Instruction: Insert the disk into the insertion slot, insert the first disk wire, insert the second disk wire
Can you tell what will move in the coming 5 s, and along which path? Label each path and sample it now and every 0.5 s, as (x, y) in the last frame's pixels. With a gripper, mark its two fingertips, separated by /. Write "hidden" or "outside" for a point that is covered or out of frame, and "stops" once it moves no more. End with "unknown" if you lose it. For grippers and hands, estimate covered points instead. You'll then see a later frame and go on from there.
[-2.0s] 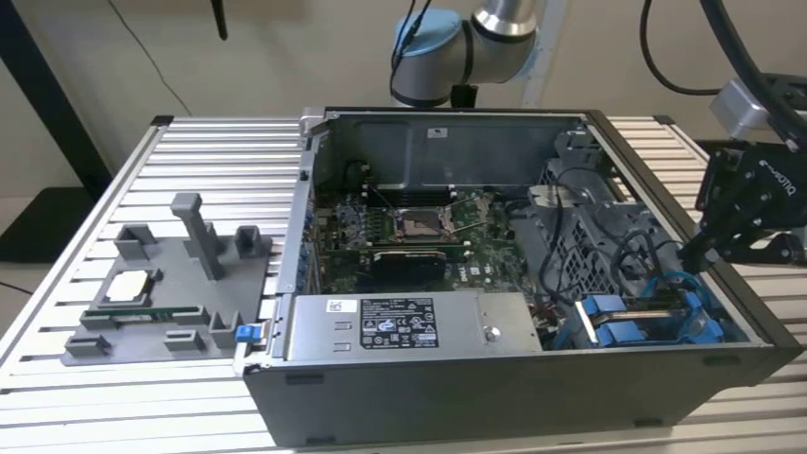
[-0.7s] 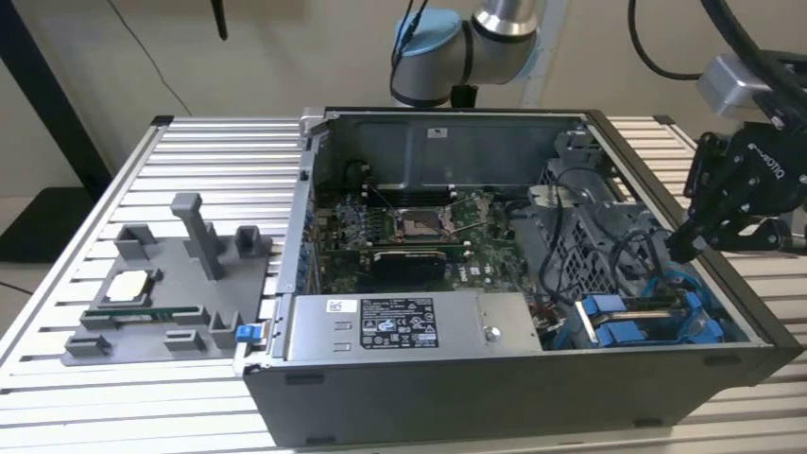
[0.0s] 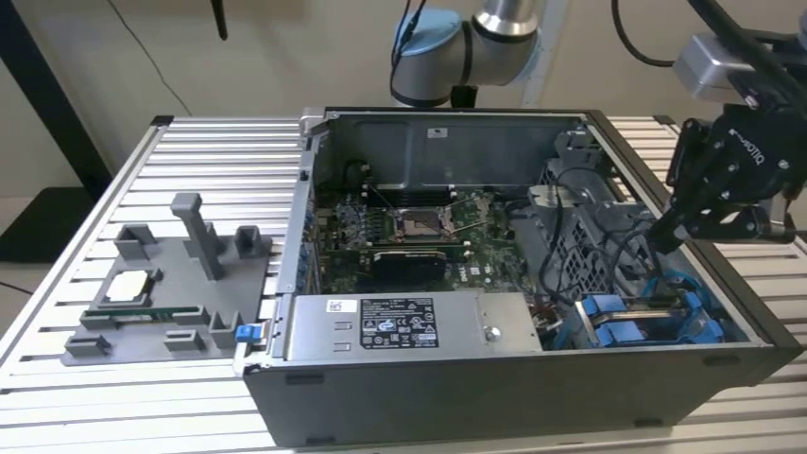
black disk power cable: (627, 246) (616, 247) (608, 247) (606, 248) (606, 249) (607, 251) (610, 253) (612, 255) stops
gripper: (660, 240)/(660, 240) (638, 240)/(638, 240) (621, 242)/(621, 242) (621, 244)/(621, 244) (622, 248)/(622, 248) (625, 253)/(625, 253) (629, 259)/(629, 259) (637, 264)/(637, 264) (646, 273)/(646, 273) stops

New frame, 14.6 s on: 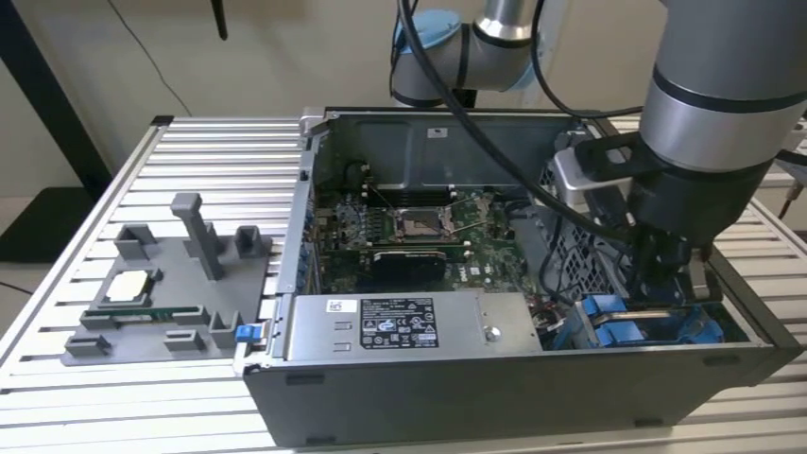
gripper: (641, 292)/(641, 292) (640, 293)/(640, 293) (640, 293)/(640, 293) (641, 292)/(641, 292) (640, 290)/(640, 290) (639, 290)/(639, 290) (638, 292)/(638, 292) (637, 294)/(637, 294) (623, 251)/(659, 327) (626, 245)/(664, 322) (633, 234)/(672, 312)

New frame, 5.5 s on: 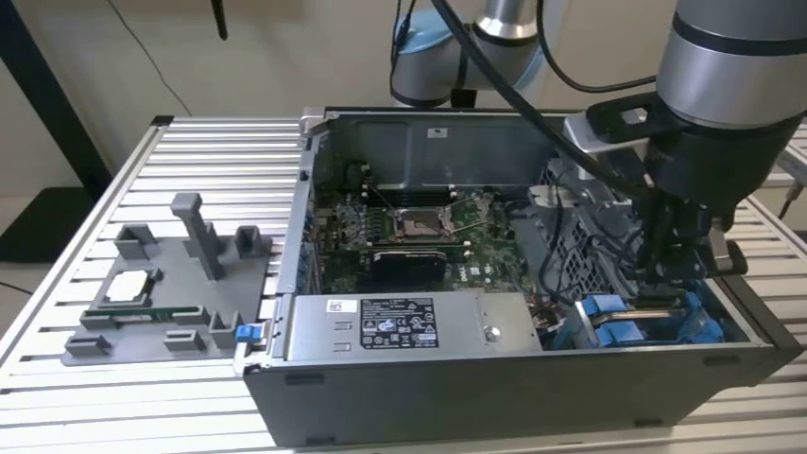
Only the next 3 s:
gripper: (638, 226)/(679, 304) (638, 226)/(680, 303) (657, 264)/(657, 264) (663, 254)/(663, 254) stops

